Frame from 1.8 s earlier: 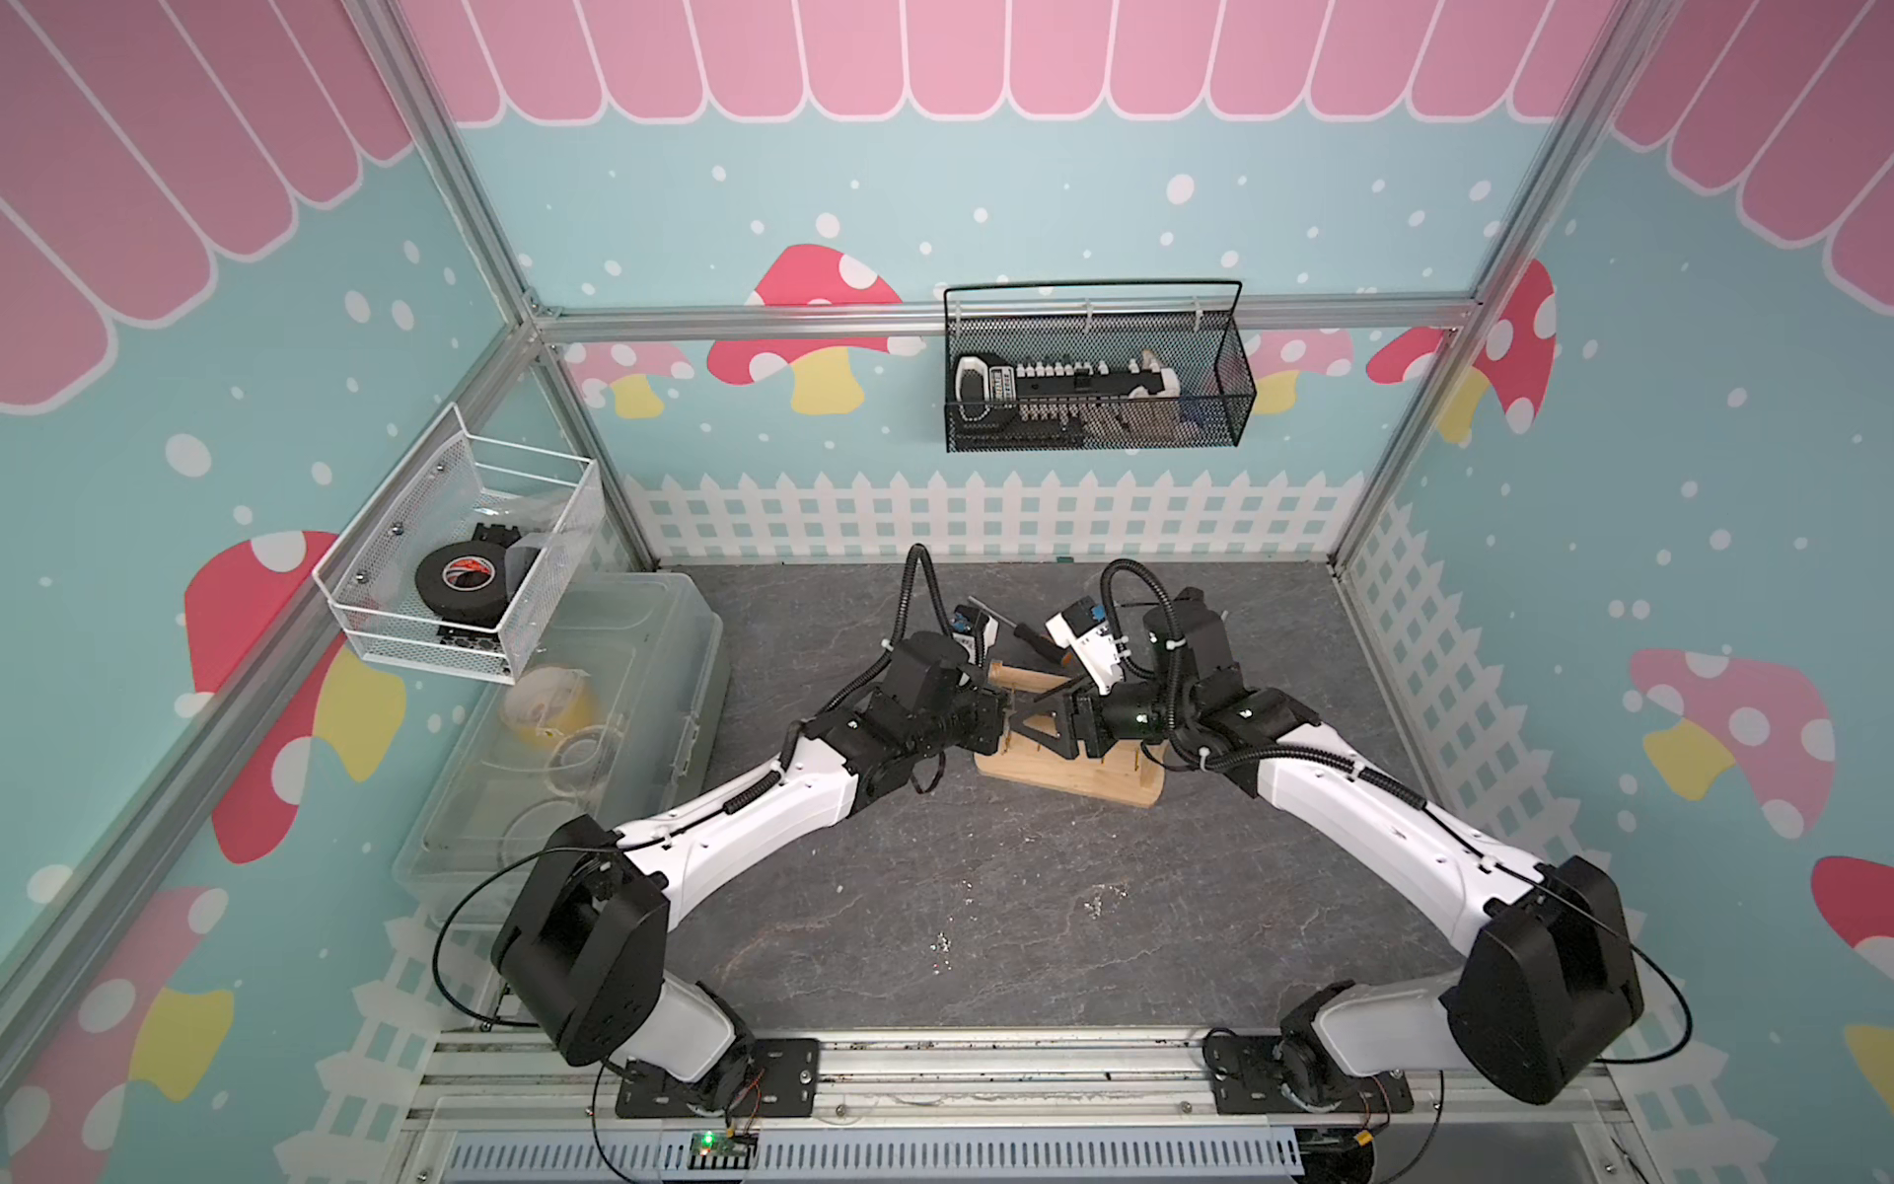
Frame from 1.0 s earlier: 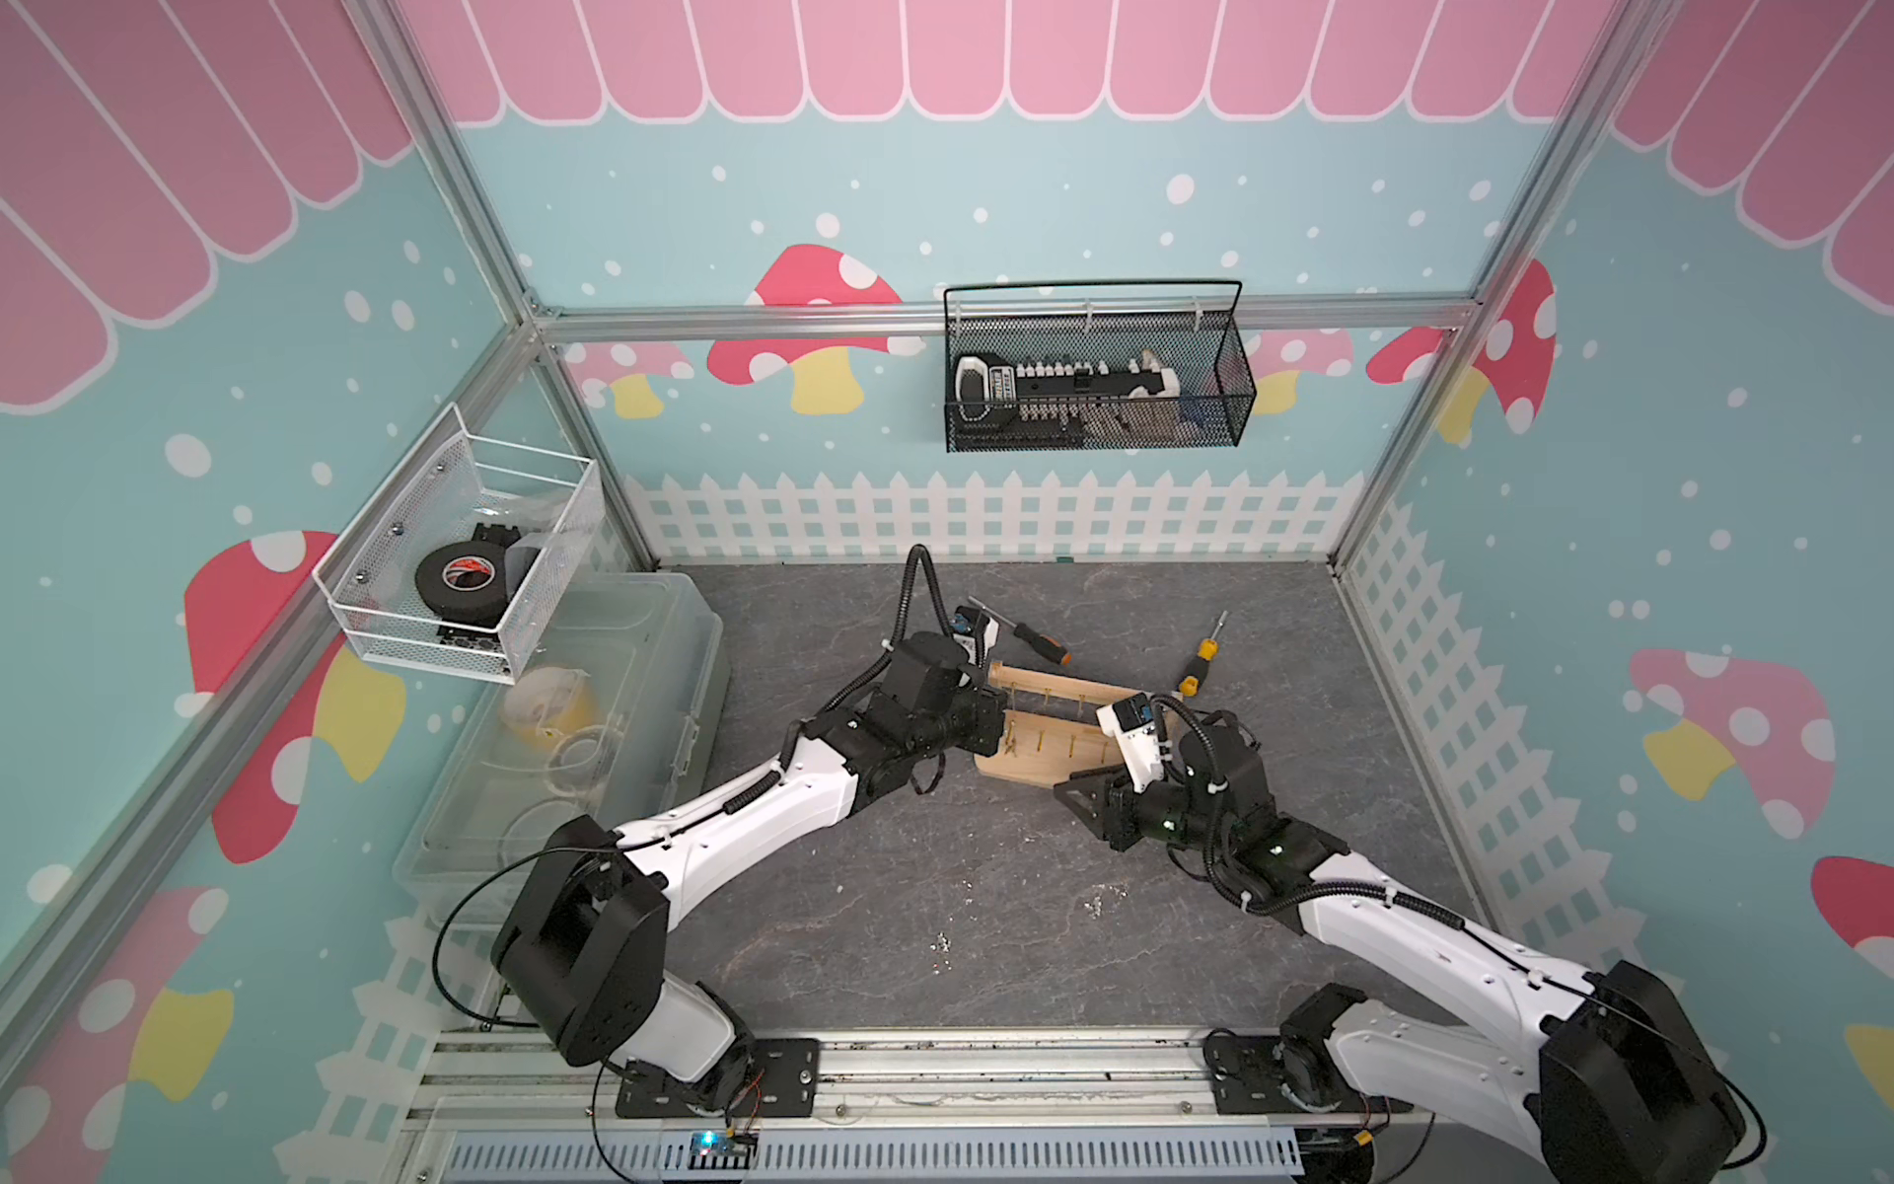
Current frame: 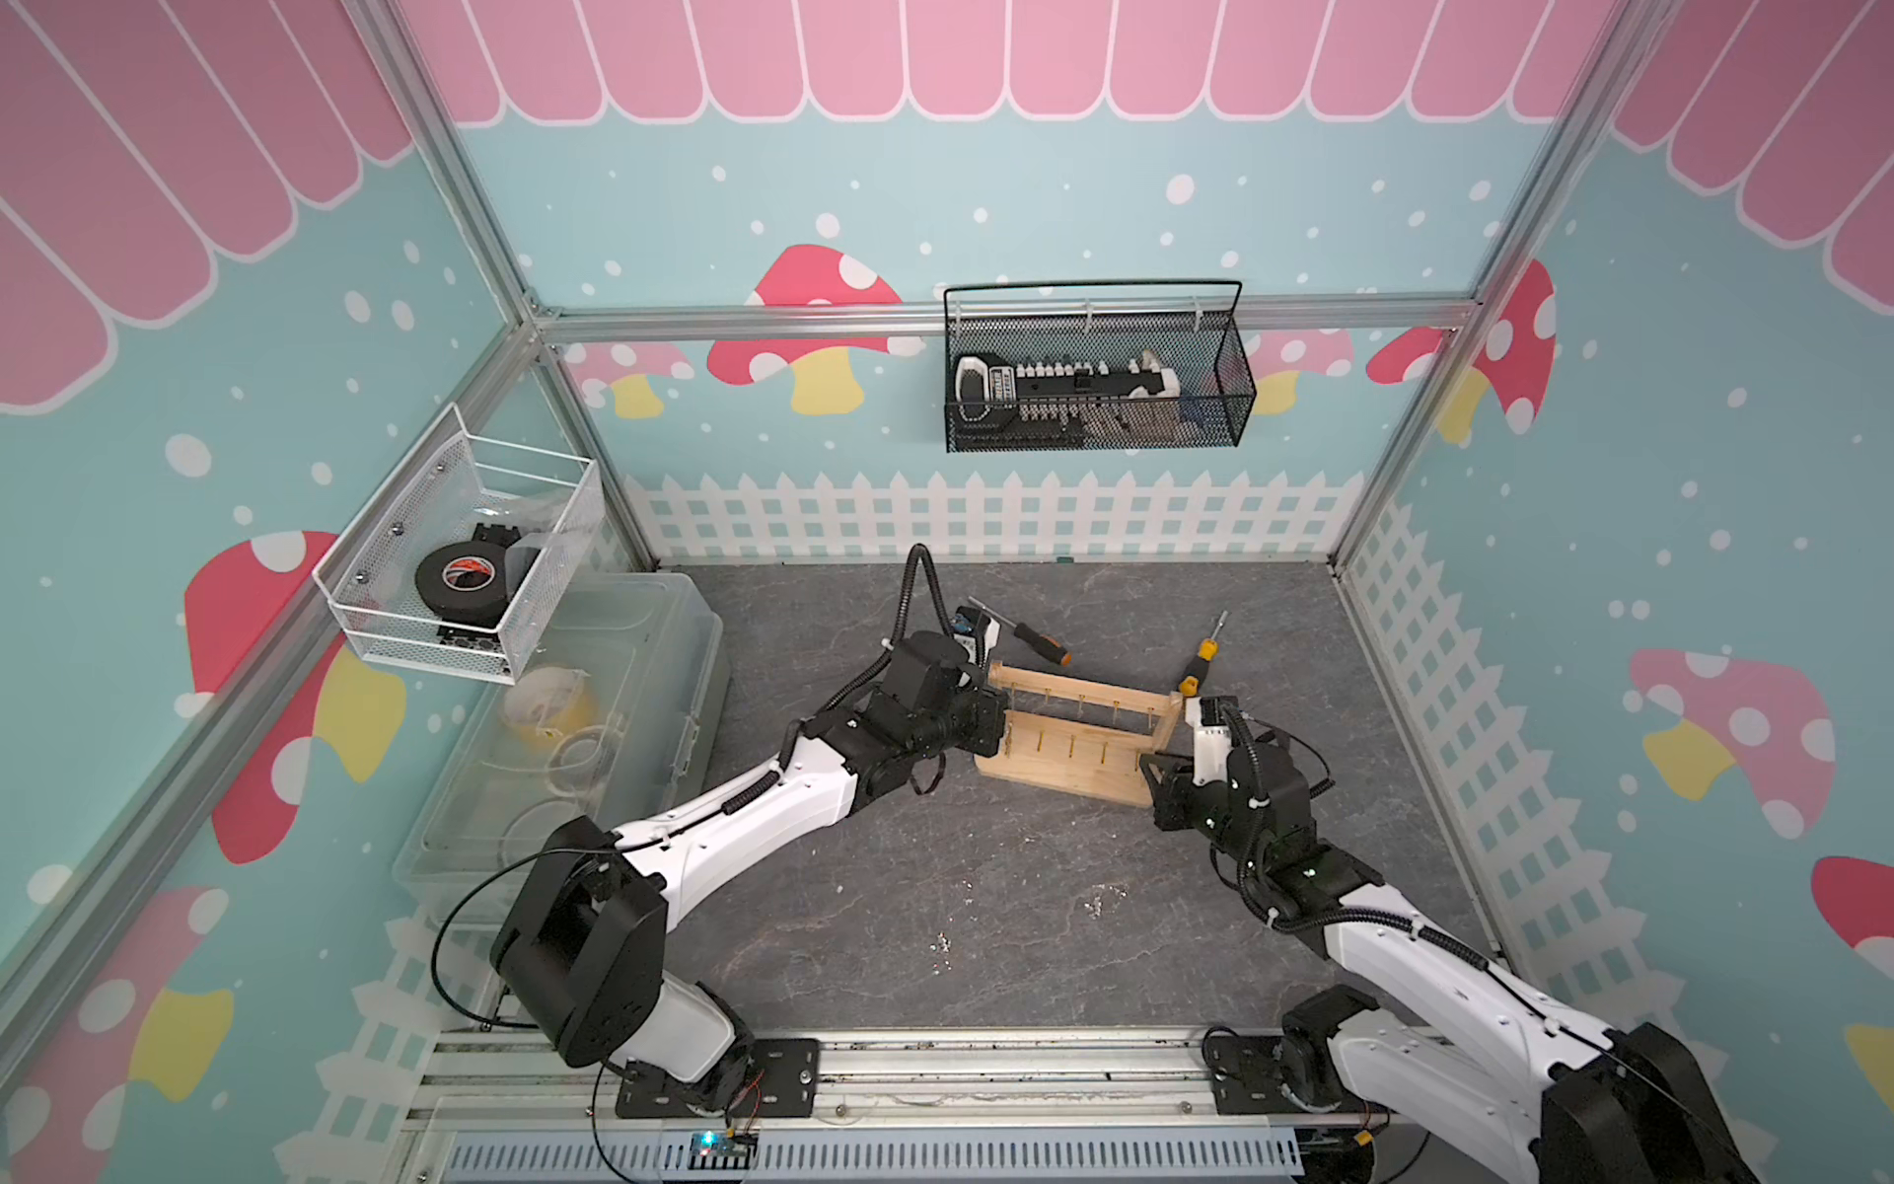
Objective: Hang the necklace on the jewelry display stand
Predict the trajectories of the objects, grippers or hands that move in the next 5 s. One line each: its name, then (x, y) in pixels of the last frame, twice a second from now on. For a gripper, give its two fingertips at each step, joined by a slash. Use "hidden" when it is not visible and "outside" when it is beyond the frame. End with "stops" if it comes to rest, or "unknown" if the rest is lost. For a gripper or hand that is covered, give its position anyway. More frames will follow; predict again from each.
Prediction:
robot's right gripper: (1140, 759)/(1152, 758) (1141, 755)/(1152, 755) (1142, 737)/(1154, 736) (1128, 761)/(1143, 757) (1063, 771)/(1076, 766) (1019, 736)/(1034, 729) (1006, 723)/(1022, 716) (1011, 717)/(1014, 716) (1020, 721)/(1022, 721) stops

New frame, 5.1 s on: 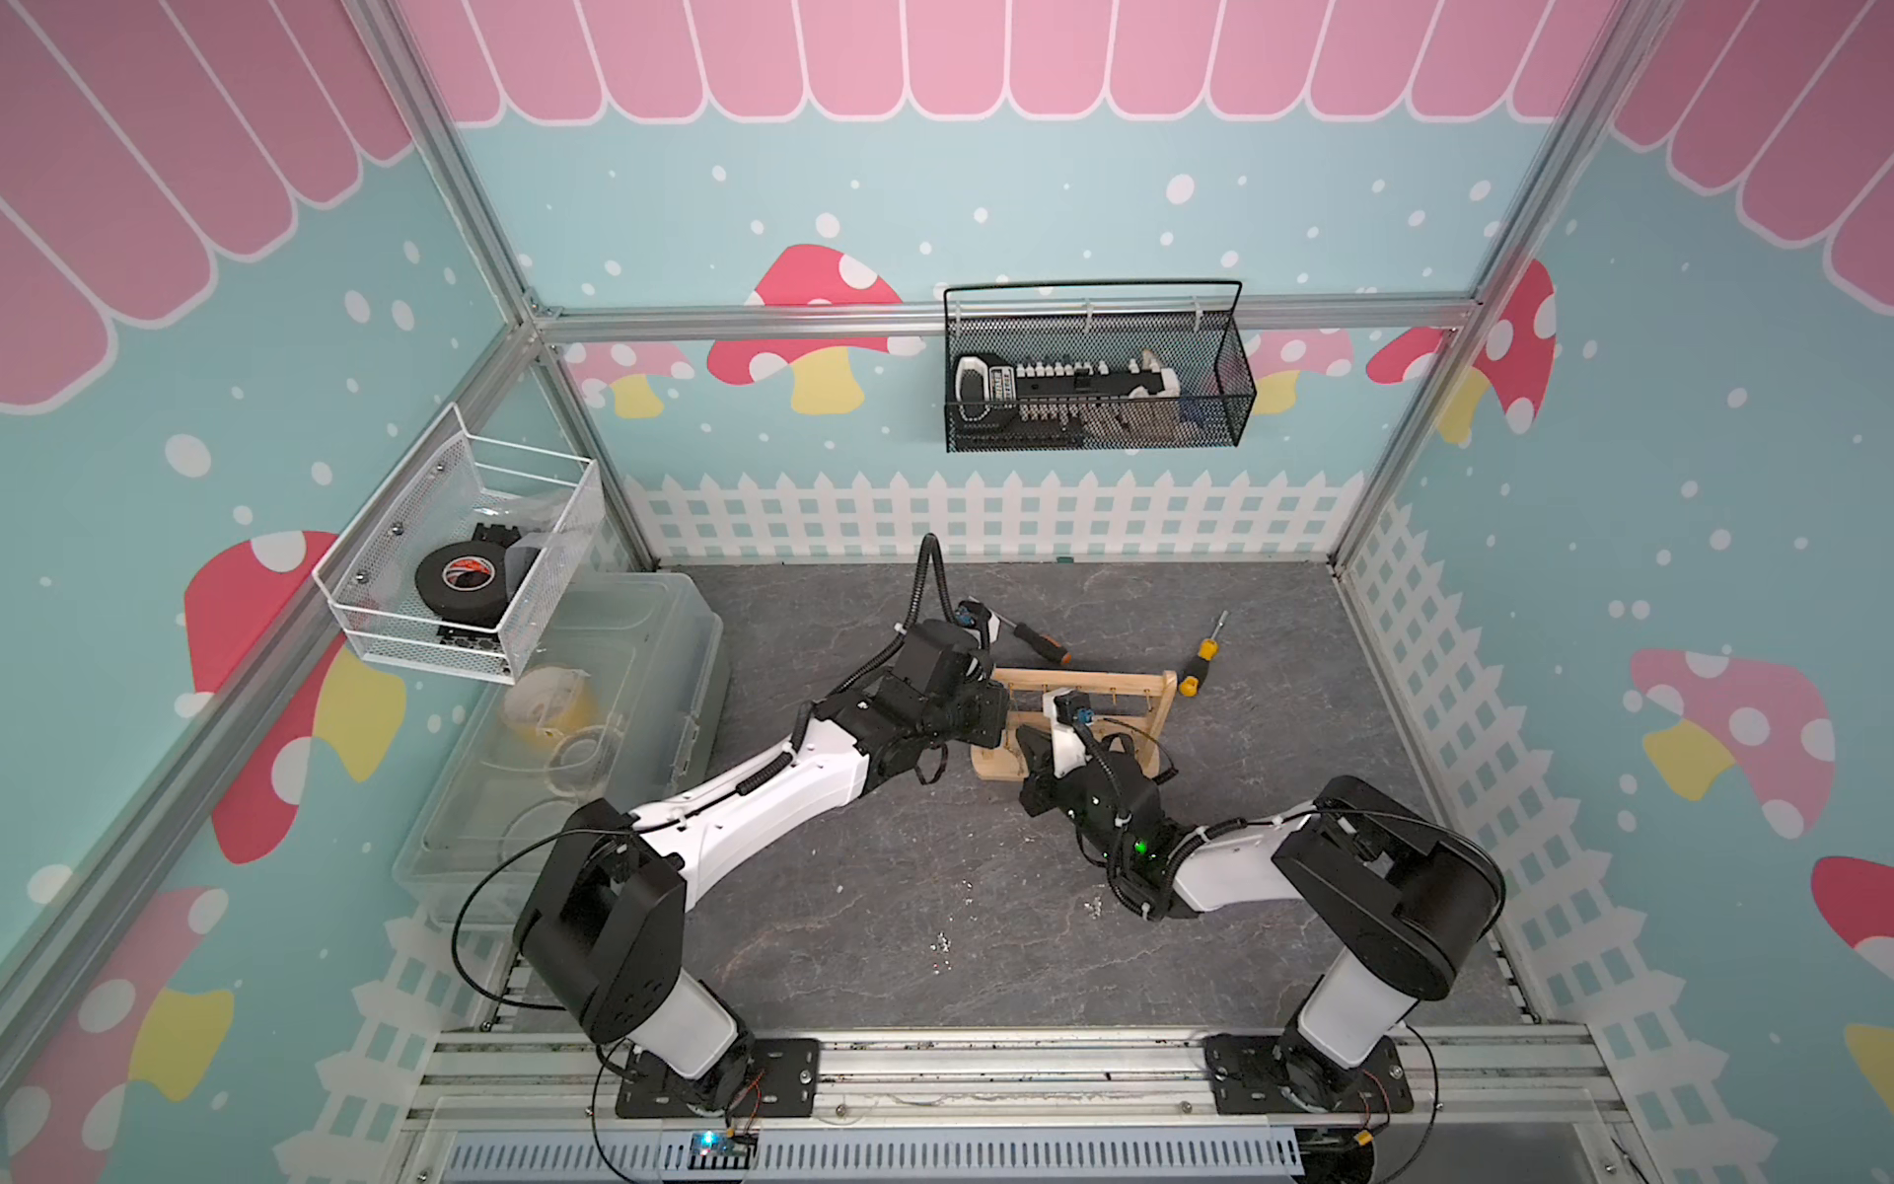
robot's left gripper: (995, 697)/(1007, 699) (979, 697)/(991, 698) (954, 696)/(964, 696) (928, 716)/(947, 715) (930, 833)/(959, 833) (938, 894)/(959, 893) (947, 899)/(962, 899) (950, 897)/(956, 897) (937, 895)/(937, 895) (941, 885)/(953, 886) (957, 895)/(971, 897)
robot's right gripper: (1018, 732)/(1020, 731) (1019, 733)/(1023, 732) (1020, 727)/(1034, 721) (1018, 742)/(1047, 728) (1074, 801)/(1104, 792) stops

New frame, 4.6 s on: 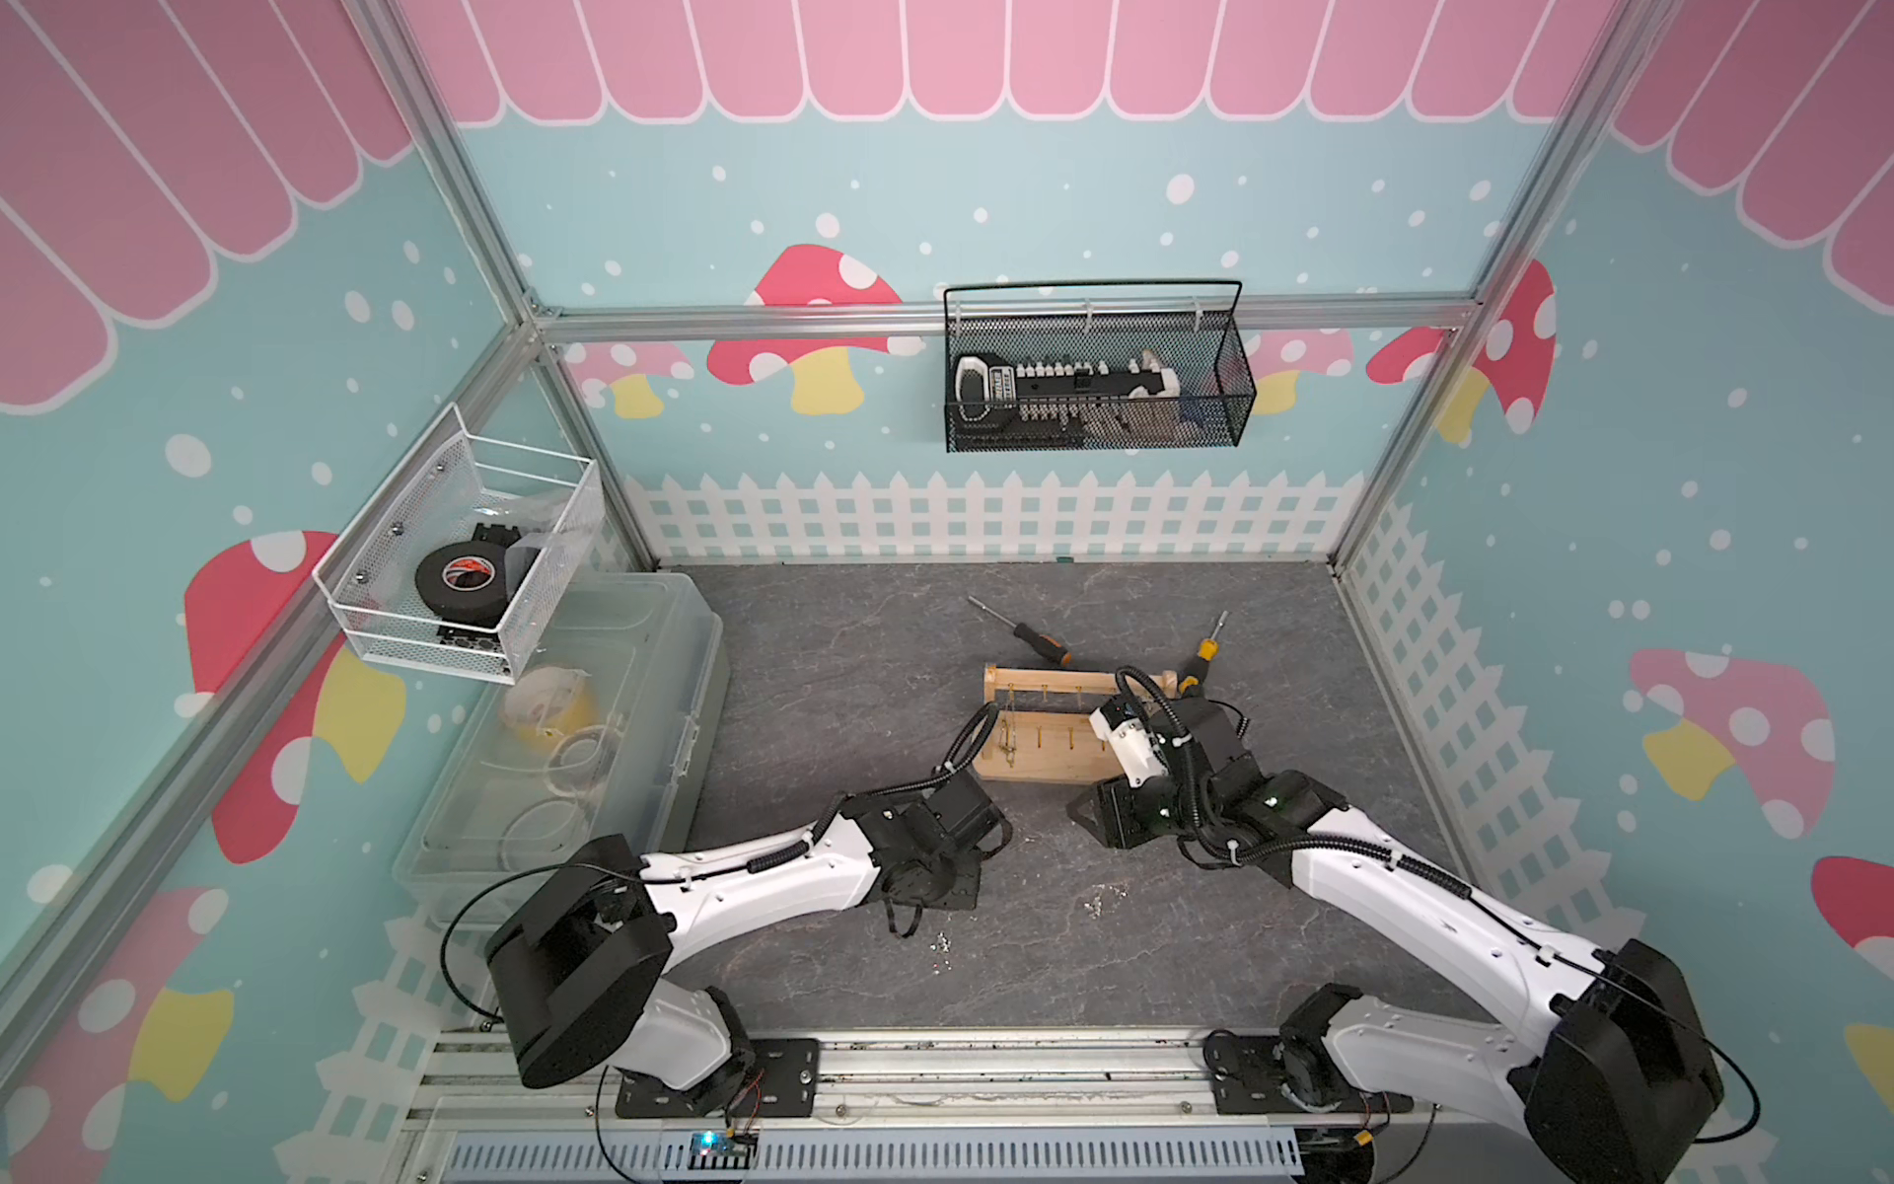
robot's left gripper: (947, 884)/(957, 885) (957, 898)/(971, 900) (968, 900)/(977, 902) (968, 905)/(969, 905) (972, 899)/(973, 899) (962, 898)/(984, 904) (972, 904)/(979, 906) (979, 904)/(980, 904) (971, 906)/(979, 908) (976, 909)/(991, 913) (987, 919)/(991, 920)

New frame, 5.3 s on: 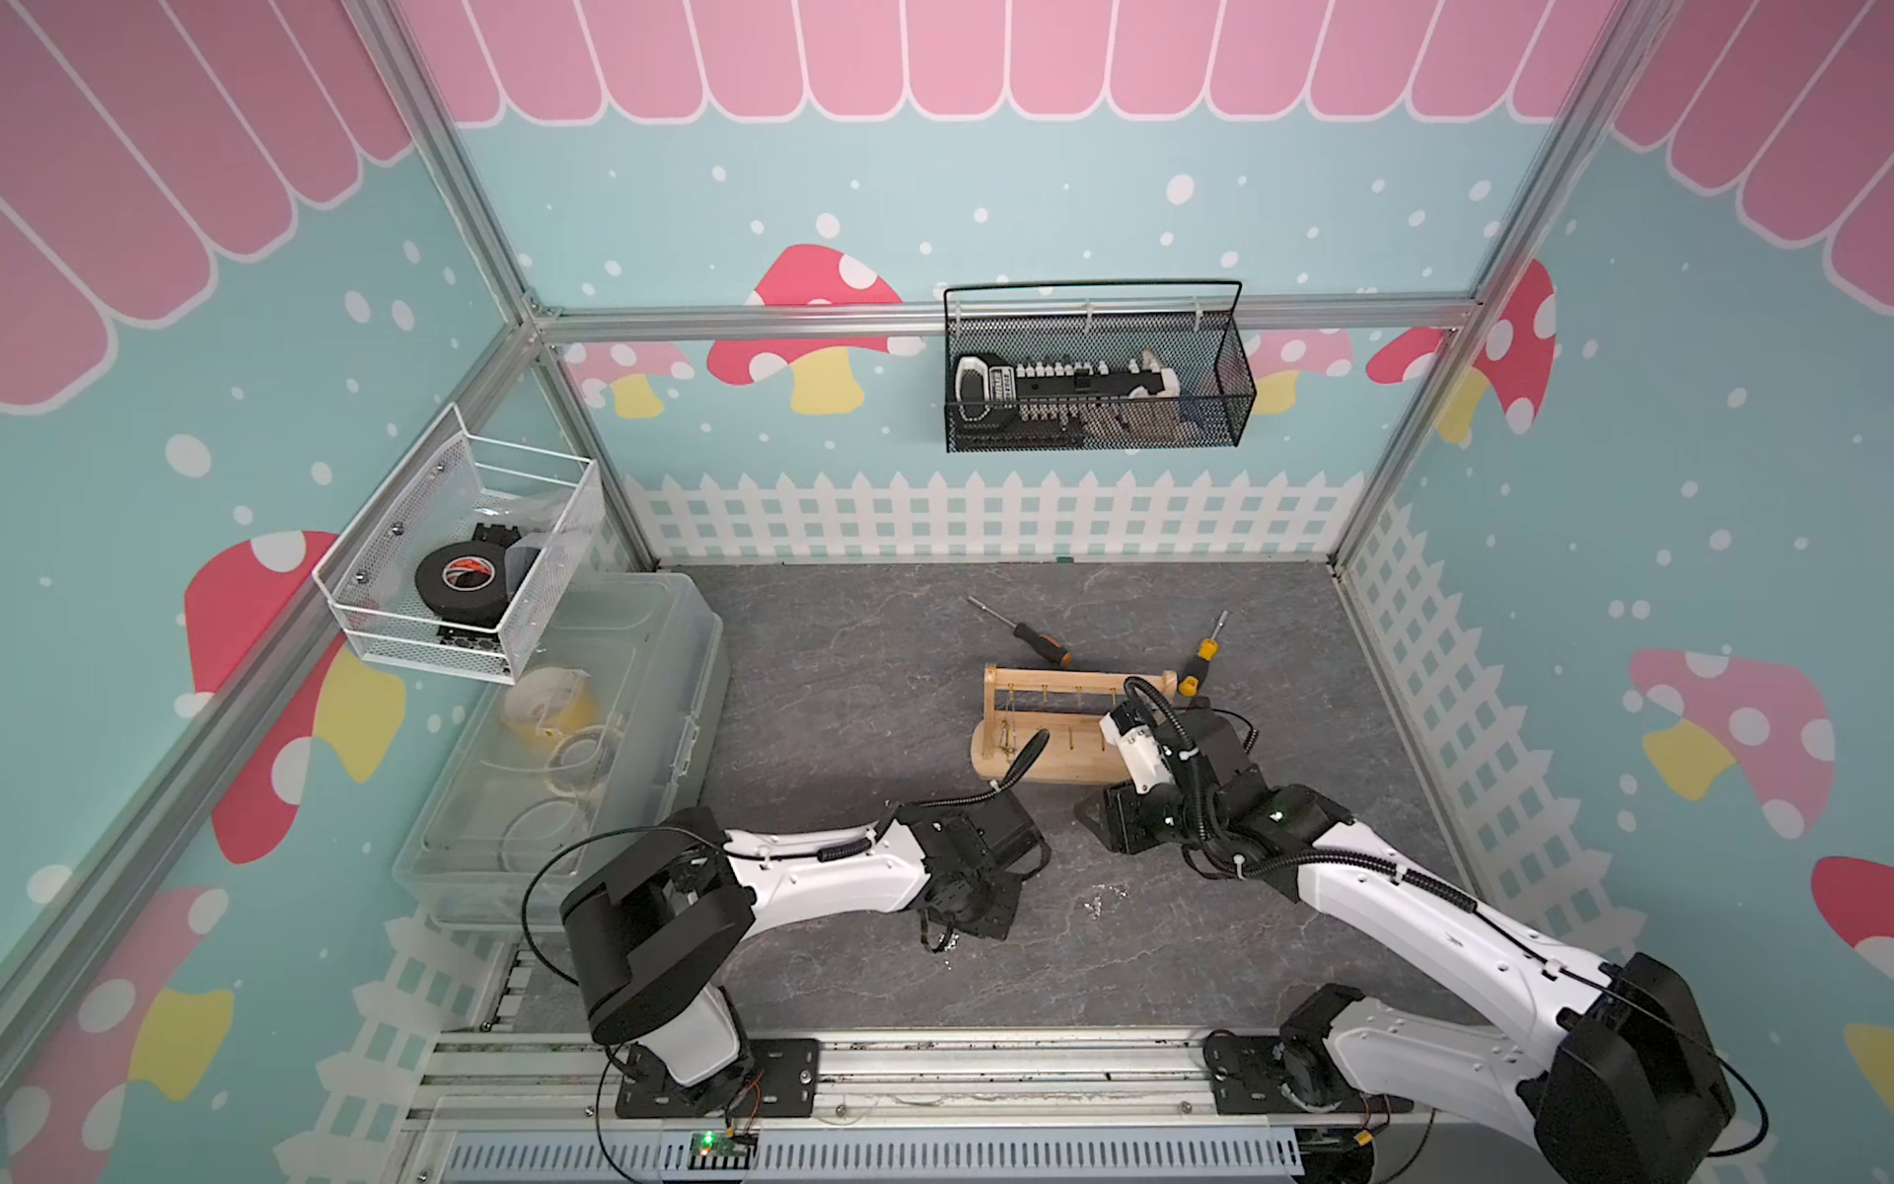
robot's left gripper: (990, 918)/(990, 918) (984, 922)/(984, 922) (975, 917)/(992, 923) (979, 916)/(997, 923) (995, 922)/(999, 924) (990, 922)/(991, 923) (986, 920)/(987, 920) (961, 920)/(982, 929) (945, 928)/(967, 939) (947, 943)/(964, 951) (955, 946)/(964, 950)

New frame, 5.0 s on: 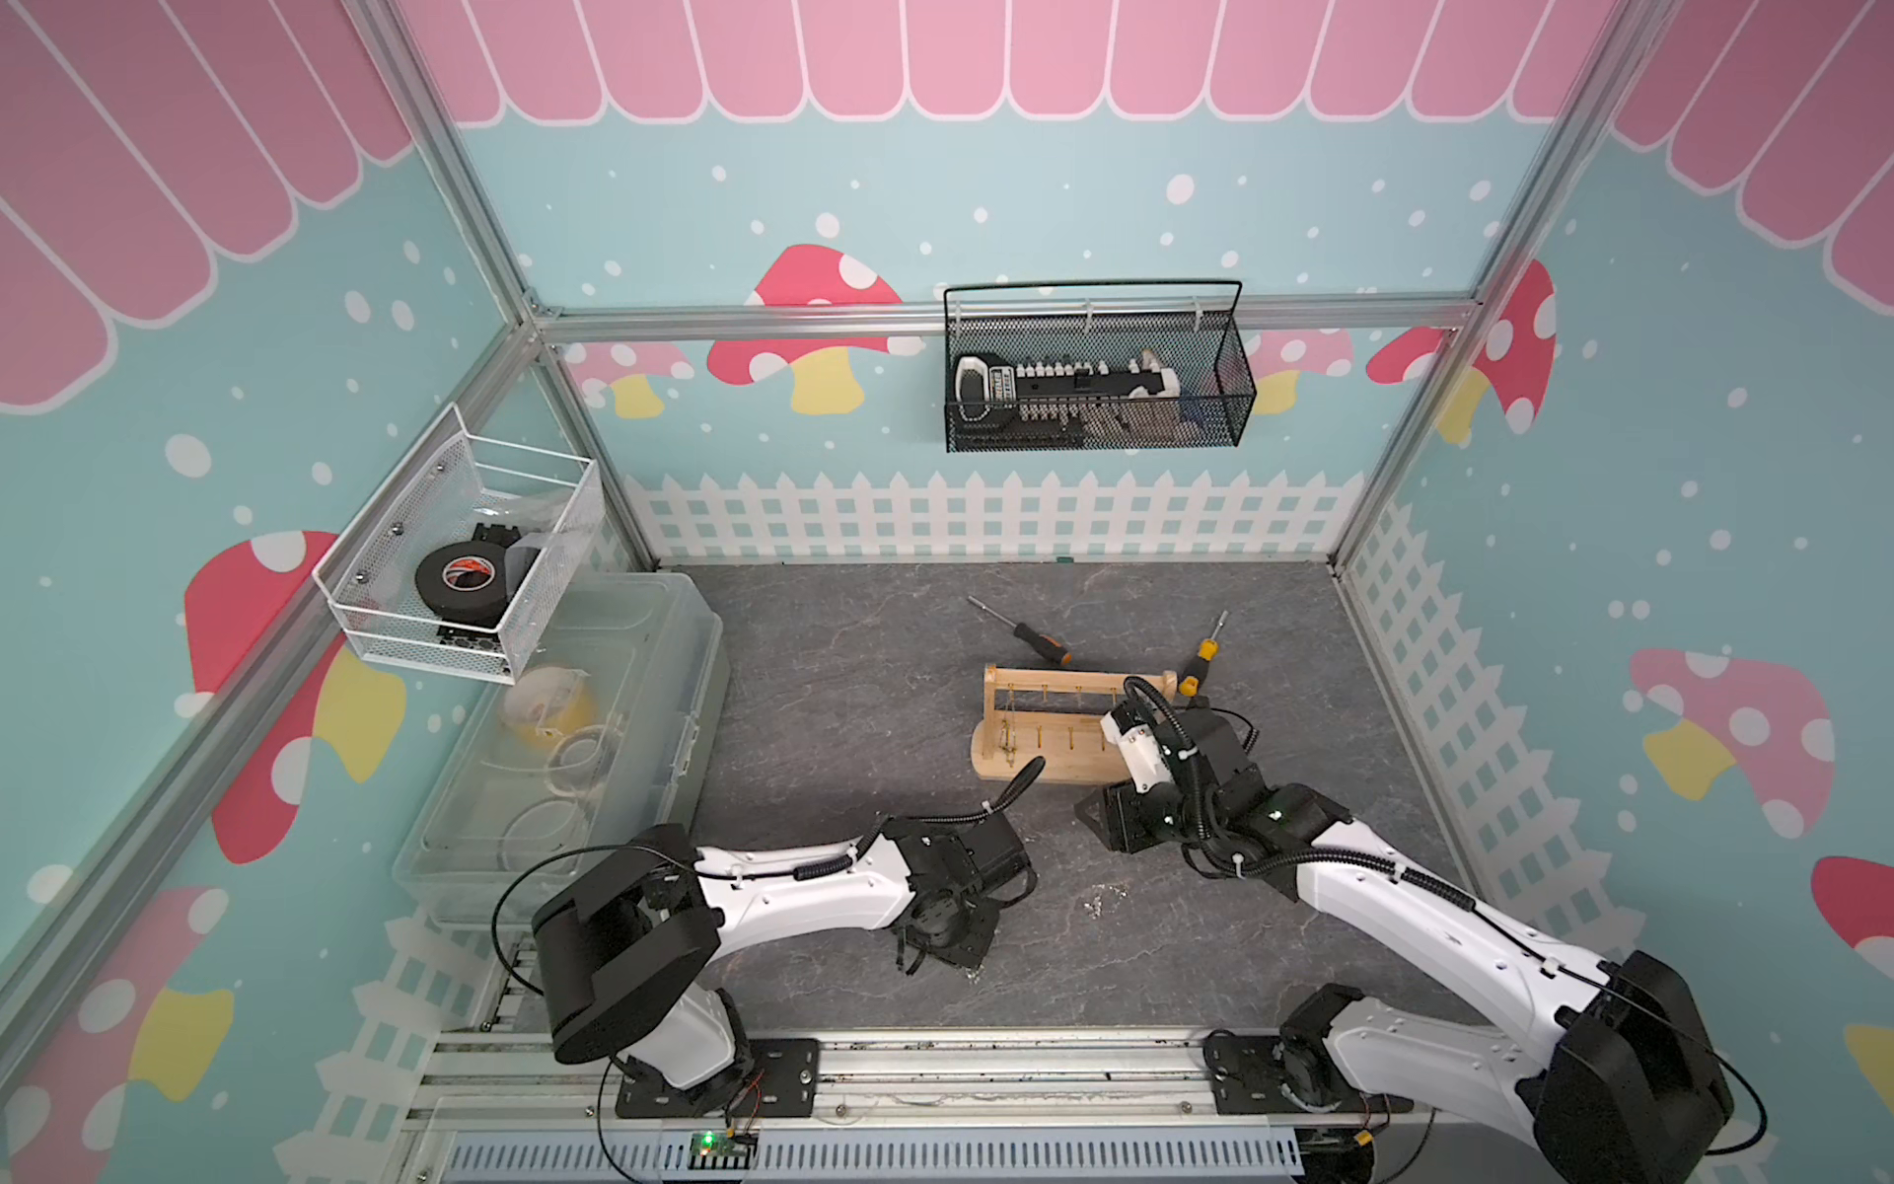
thin chain necklace: (974, 965) (991, 1003) (991, 1003) (991, 1003) hidden (991, 1006) (985, 987) (986, 960) (987, 937) stops
robot's left gripper: (955, 946)/(964, 950) (953, 946)/(968, 952) (968, 956)/(1001, 976) (965, 984)/(1001, 1014) (968, 979)/(1006, 1014) (959, 956)/(997, 988) (944, 911)/(982, 936) (934, 878)/(973, 897) (908, 856)/(939, 866) (927, 869)/(963, 877) (959, 907)/(986, 916)

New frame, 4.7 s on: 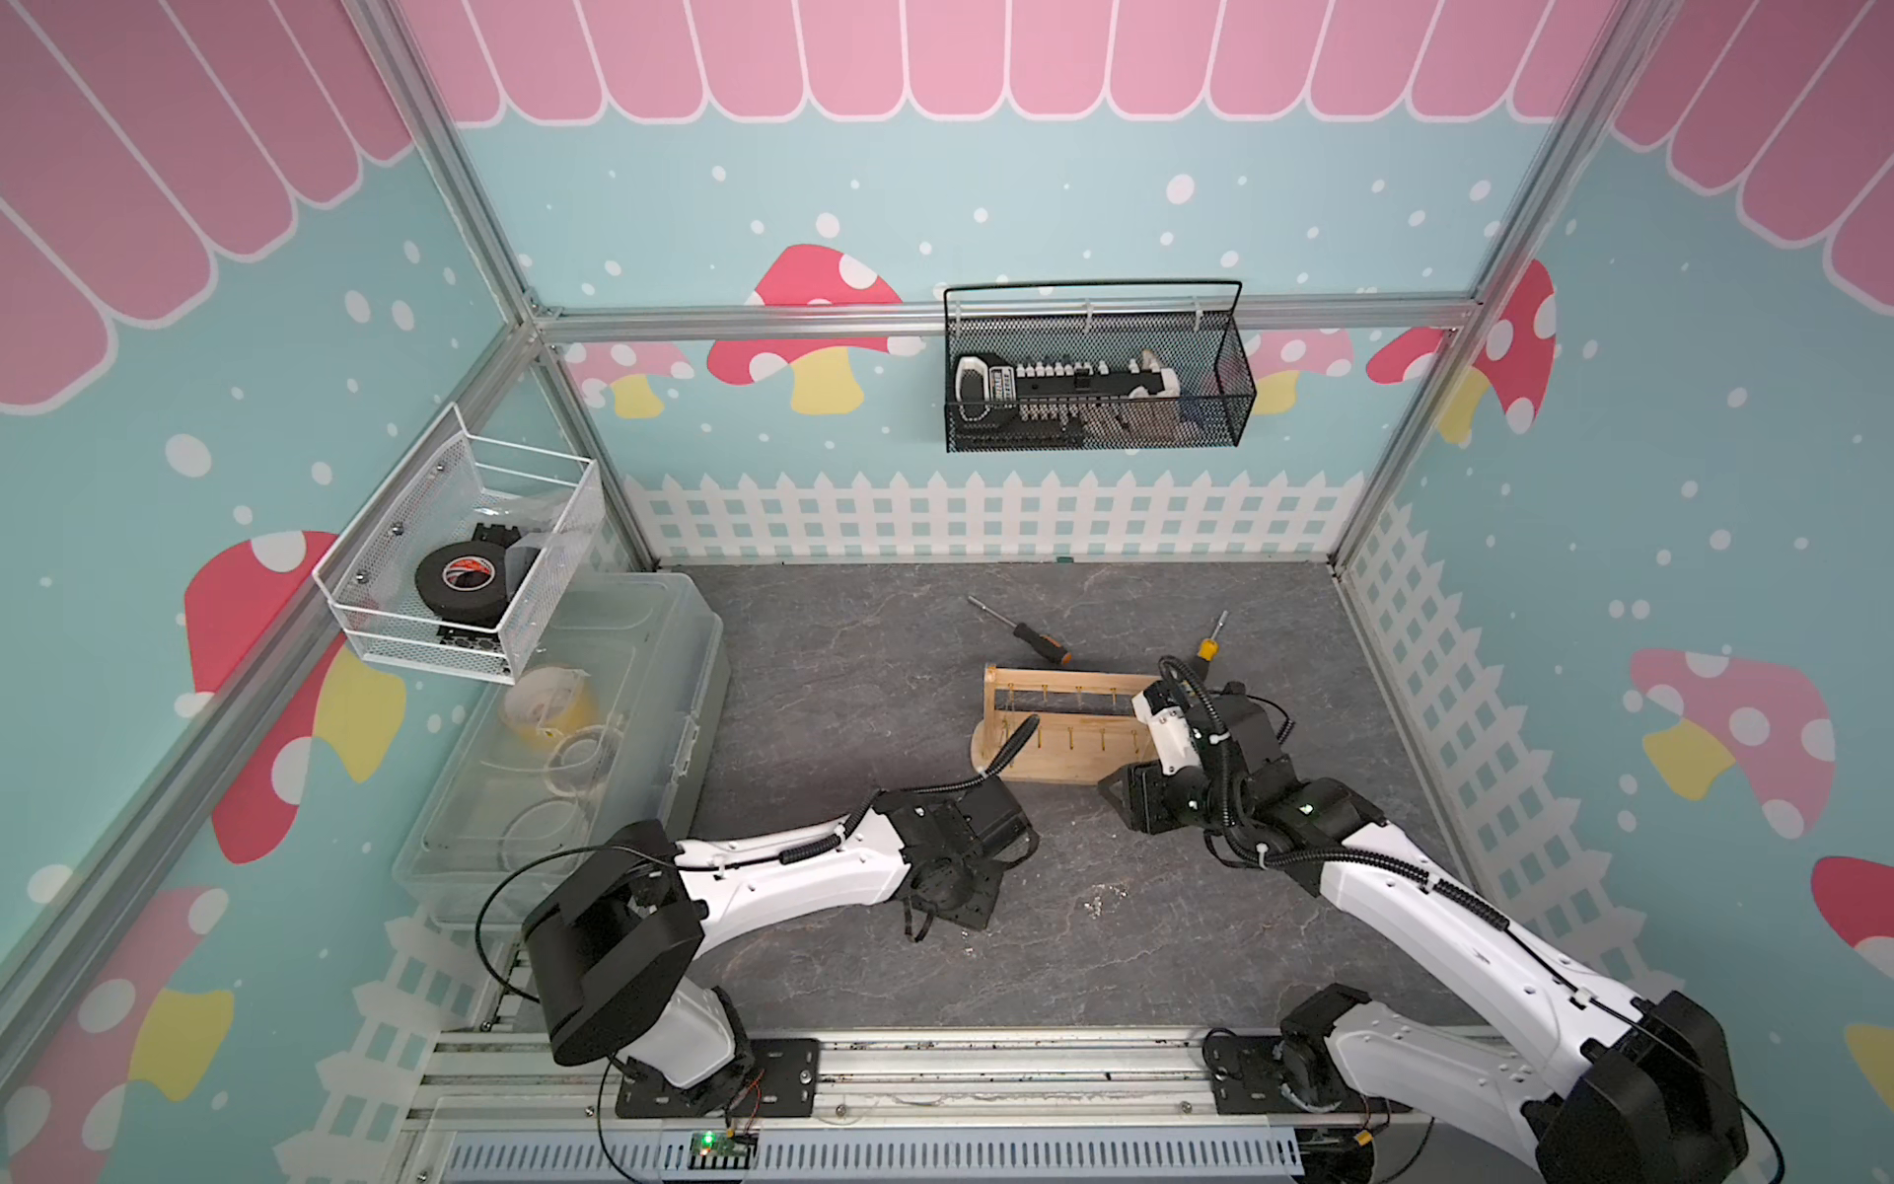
robot's left gripper: (950, 895)/(980, 905) (968, 916)/(994, 926) (972, 919)/(985, 924) (978, 916)/(987, 920) (978, 922)/(1002, 933) (976, 935)/(1000, 947) (978, 928)/(992, 935) (982, 917)/(993, 922) stops

